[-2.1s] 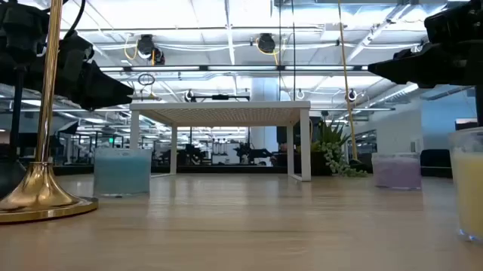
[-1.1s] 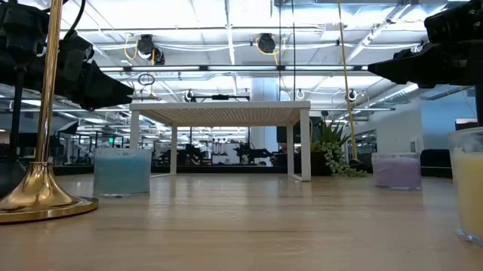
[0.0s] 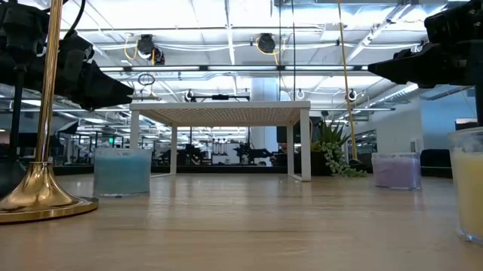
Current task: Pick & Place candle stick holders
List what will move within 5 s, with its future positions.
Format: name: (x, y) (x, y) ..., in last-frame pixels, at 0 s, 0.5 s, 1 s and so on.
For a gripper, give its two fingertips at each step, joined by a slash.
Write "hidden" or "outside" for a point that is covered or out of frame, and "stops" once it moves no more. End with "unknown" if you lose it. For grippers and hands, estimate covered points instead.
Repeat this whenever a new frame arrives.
robot's left gripper: (132, 100)/(133, 92) (132, 100)/(133, 92) (132, 100)/(133, 92) (132, 100)/(133, 92) (132, 100)/(133, 92) (132, 100)/(133, 92) (132, 99)/(133, 93) (132, 99)/(132, 93) (135, 76)/(135, 65) (134, 52)/(120, 31) (74, 21)/(45, 4)
robot's right gripper: (380, 72)/(372, 73) (380, 72)/(372, 73) (380, 72)/(372, 73) (380, 72)/(372, 73) (380, 72)/(372, 73) (380, 72)/(372, 73) (379, 69)/(371, 67) (380, 65)/(371, 68) (379, 31)/(372, 39) (376, 27)/(366, 38) (386, 5)/(369, 19)

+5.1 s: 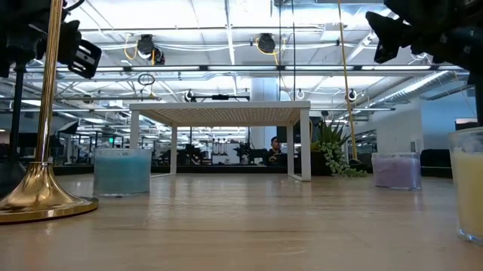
black candlestick holder: (17, 104) (17, 104) (17, 104) (26, 92) (56, 73) (118, 45) (169, 29) (179, 62) (185, 82) stops
robot's left gripper: (75, 24)/(45, 6) (58, 41)/outside (65, 71)/outside (47, 69)/(17, 61) (90, 19)/(85, 15) outside (174, 7)/(176, 4) (186, 53)/(189, 52) (189, 71)/(192, 70) (182, 77)/(191, 74) (169, 57)/(173, 52)
robot's right gripper: (384, 10)/(367, 24) (384, 2)/(367, 16) outside/(370, 6) (381, 2)/(365, 15) (378, 11)/(362, 23) (377, 12)/(361, 24) (377, 13)/(361, 25) (377, 14)/(361, 25) (377, 14)/(361, 25) (376, 15)/(361, 26) (373, 22)/(358, 33)

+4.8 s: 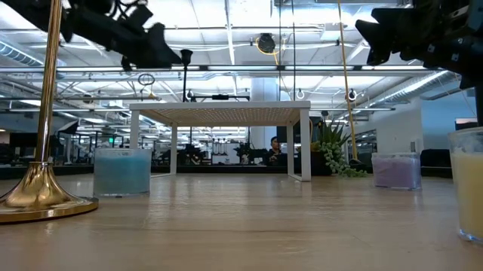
gold candlestick holder: (47, 102) (47, 102) (47, 102) (56, 101) (78, 98) (197, 52) (245, 30) (234, 50) (222, 59) (220, 64) (220, 65)
robot's left gripper: (172, 64)/(182, 60) (153, 66)/(141, 56) (125, 84)/(80, 71) (95, 44)/outside (97, 31)/(89, 29) outside outside (239, 41)/(239, 40) (228, 55)/(228, 55) (227, 64)/(229, 63) (228, 65)/(232, 64)
robot's right gripper: (374, 19)/(359, 29) (373, 23)/(358, 34) (373, 23)/(358, 35) (373, 23)/(358, 35) (373, 23)/(358, 35) (373, 23)/(358, 34) (373, 24)/(358, 35) (372, 44)/(357, 55) stops

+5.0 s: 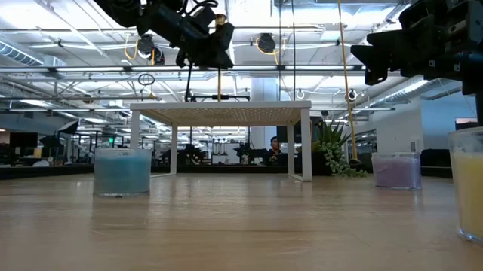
robot's left gripper: (228, 65)/(232, 64) (226, 66)/(235, 63) (221, 53)/(231, 50) (210, 41)/(219, 37) (203, 46)/(212, 44) (176, 23)/(181, 20) (157, 21)/(161, 17) (158, 24)/(162, 21) (156, 27)/(160, 25) (156, 28)/(160, 25) (153, 31)/(157, 28)
robot's right gripper: (372, 43)/(357, 54) (372, 43)/(357, 54) (372, 43)/(357, 54) (369, 44)/(355, 55) (343, 50)/(337, 60) (263, 51)/(265, 57) (230, 67)/(235, 72) (217, 85)/(222, 90) (223, 88)/(224, 89) (225, 92)/(225, 92) (223, 92)/(223, 93)

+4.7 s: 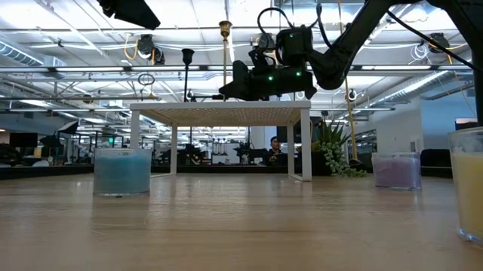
robot's right gripper: (223, 91)/(224, 92) (223, 94)/(224, 94) (228, 91)/(229, 91) (228, 94)/(230, 95) (230, 93)/(236, 95) (264, 62)/(268, 66) (391, 4)/(368, 24) outside outside outside outside

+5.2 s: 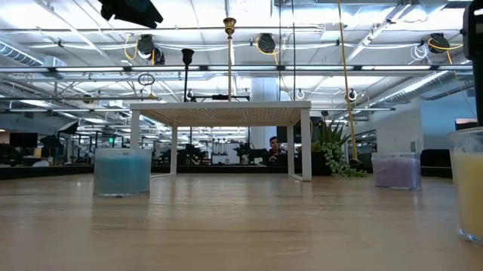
gold candlestick holder: hidden hidden hidden (270, 29) (278, 51) (275, 63) stops
robot's left gripper: (157, 26)/(162, 21) (157, 26)/(162, 21) (157, 25)/(162, 22) (156, 28)/(159, 25) (156, 28)/(159, 25) (156, 27)/(160, 24) (156, 28)/(160, 25) (150, 43)/(148, 38) (137, 73)/(120, 62) (117, 115)/(107, 99) (115, 139)/(106, 124)
robot's right gripper: outside outside outside outside (274, 44)/(275, 44) (272, 57)/(273, 57) (270, 55)/(274, 58) (280, 57)/(286, 60) (284, 56)/(290, 62) (281, 50)/(287, 56) (280, 48)/(286, 54)

